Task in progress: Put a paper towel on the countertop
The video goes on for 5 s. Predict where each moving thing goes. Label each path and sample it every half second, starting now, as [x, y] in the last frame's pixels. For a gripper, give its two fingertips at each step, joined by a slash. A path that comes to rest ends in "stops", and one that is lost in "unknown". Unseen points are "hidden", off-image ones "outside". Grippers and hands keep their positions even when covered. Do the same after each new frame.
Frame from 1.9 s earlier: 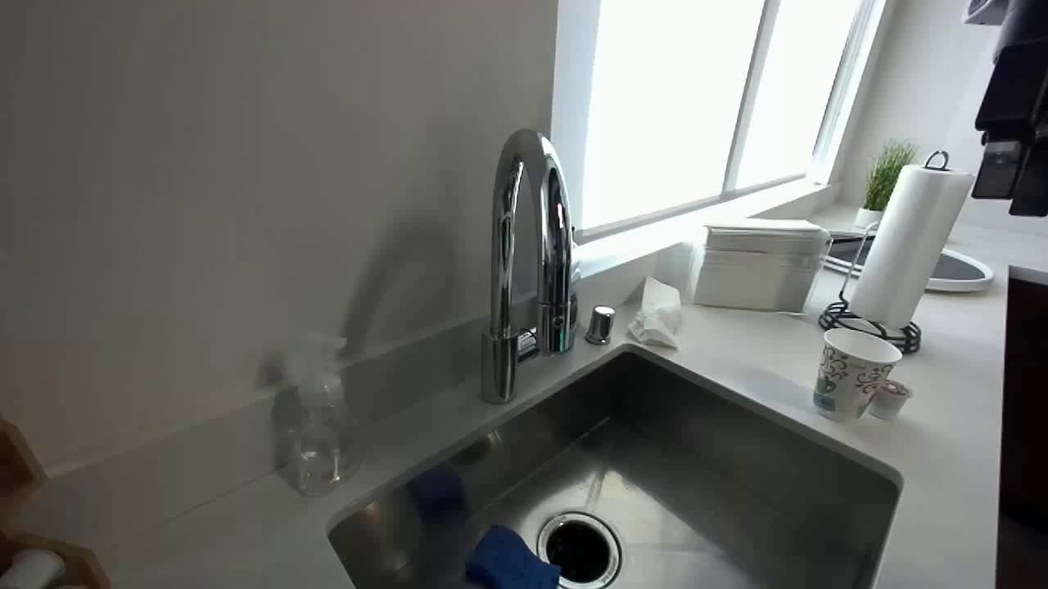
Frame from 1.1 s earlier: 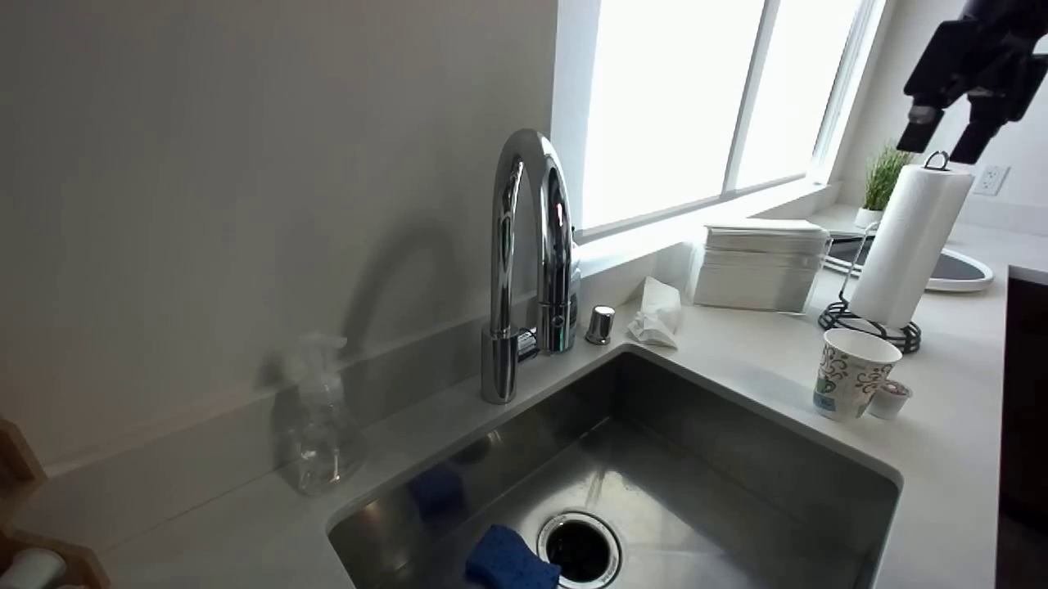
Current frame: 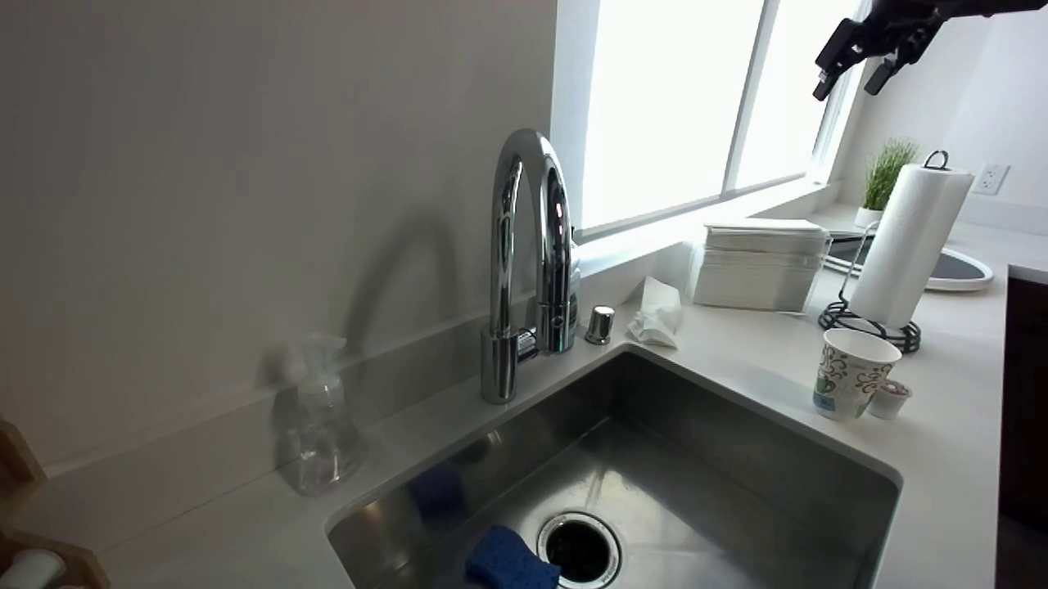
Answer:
gripper: [869, 93]/[821, 100] [829, 116]/[781, 116] [802, 156]/[757, 159] [798, 182]/[754, 184] [794, 178]/[751, 179] [780, 193]/[738, 195] [767, 209]/[732, 211] [765, 214]/[735, 214] [762, 219]/[737, 219] [758, 220]/[742, 220] [753, 221]/[745, 221]

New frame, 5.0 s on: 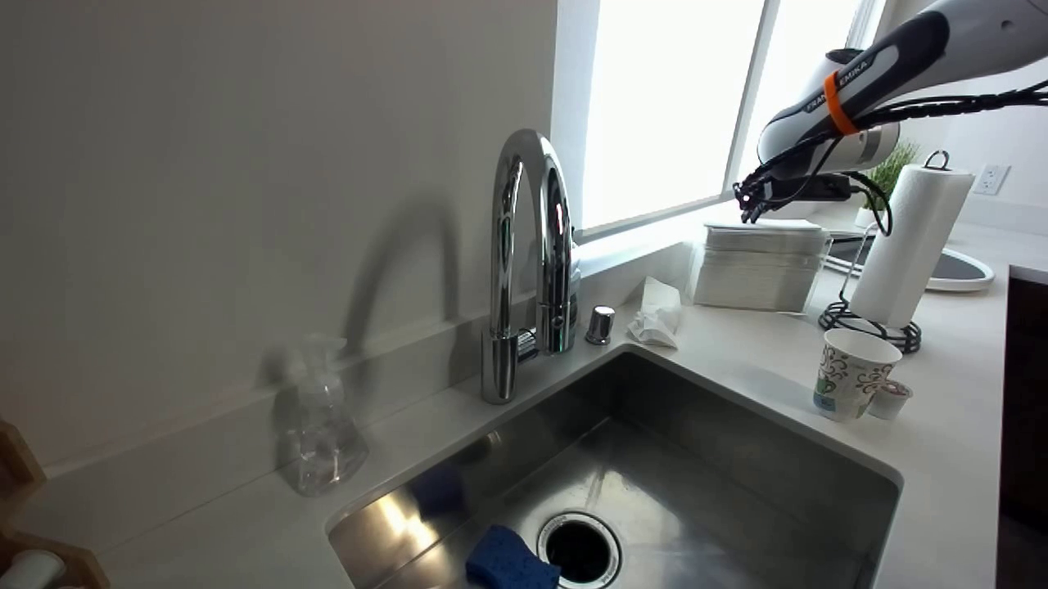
white folded paper towel: [763, 226] [763, 226] [763, 226] [763, 226] [763, 226] [759, 223] [762, 220] [760, 209] [755, 200] [749, 196] [741, 190]
gripper: [753, 221]/[745, 221] [764, 209]/[757, 209] [775, 206]/[761, 206] [772, 218]/[755, 217] [769, 220]/[755, 220] [763, 222]/[758, 222] [761, 217]/[761, 217] [762, 192]/[761, 192] [761, 183]/[761, 183] [732, 174]/[731, 174] [740, 165]/[740, 165]

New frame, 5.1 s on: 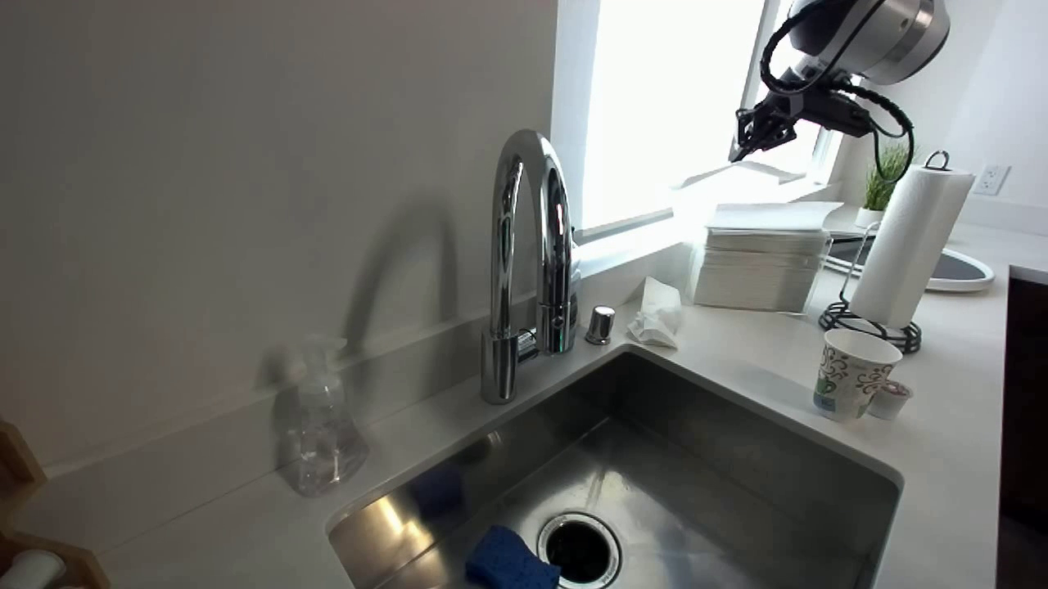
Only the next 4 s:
white folded paper towel: [737, 188] [745, 190] [774, 224] [778, 269] [778, 268] [761, 324] [761, 329] stops
gripper: [734, 162]/[733, 162] [741, 167]/[741, 167] [792, 205]/[791, 205] [794, 248]/[793, 248] [792, 250]/[792, 250] [781, 308]/[780, 308] [787, 330]/[786, 330] [791, 302]/[763, 296] [808, 266]/[758, 258]

